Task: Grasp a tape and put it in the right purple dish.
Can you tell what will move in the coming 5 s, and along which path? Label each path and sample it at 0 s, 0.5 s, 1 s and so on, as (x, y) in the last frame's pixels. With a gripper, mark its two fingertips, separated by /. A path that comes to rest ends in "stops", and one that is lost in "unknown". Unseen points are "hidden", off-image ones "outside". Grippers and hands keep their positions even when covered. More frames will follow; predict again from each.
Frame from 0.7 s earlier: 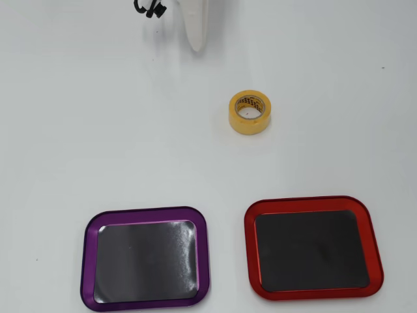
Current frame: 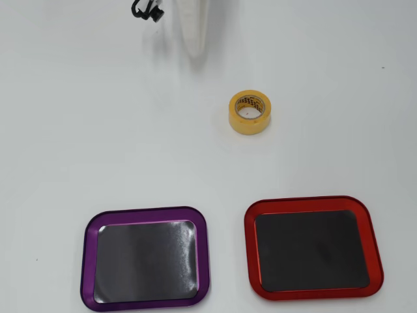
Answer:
yellow tape roll: (250, 112) (250, 112) (250, 112) (250, 112) (250, 109) (250, 100) (250, 91) (260, 50) (250, 29) (205, 95) (180, 151)
gripper: (193, 53)/(193, 53) (219, 26)/(222, 29) (249, 58)/(261, 73) (255, 70)/(267, 84) (237, 82)/(246, 97) (232, 81)/(241, 96) (246, 76)/(253, 84) (255, 53)/(255, 54) (210, 35)/(211, 35) (197, 129)/(197, 129) (173, 186)/(173, 186)

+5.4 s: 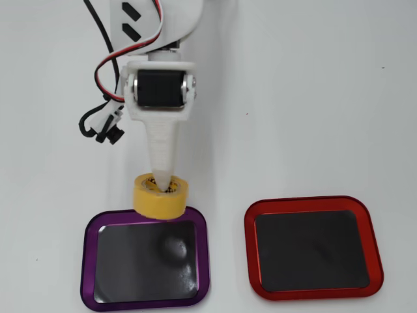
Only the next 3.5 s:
yellow tape roll: (161, 196) (154, 214) (147, 233) (144, 240) stops
gripper: (169, 188)/(169, 189) (175, 176)/(174, 185) (174, 20)/(171, 12) (187, 20)/(184, 11) (220, 45)/(218, 49) (223, 48)/(223, 49) stops

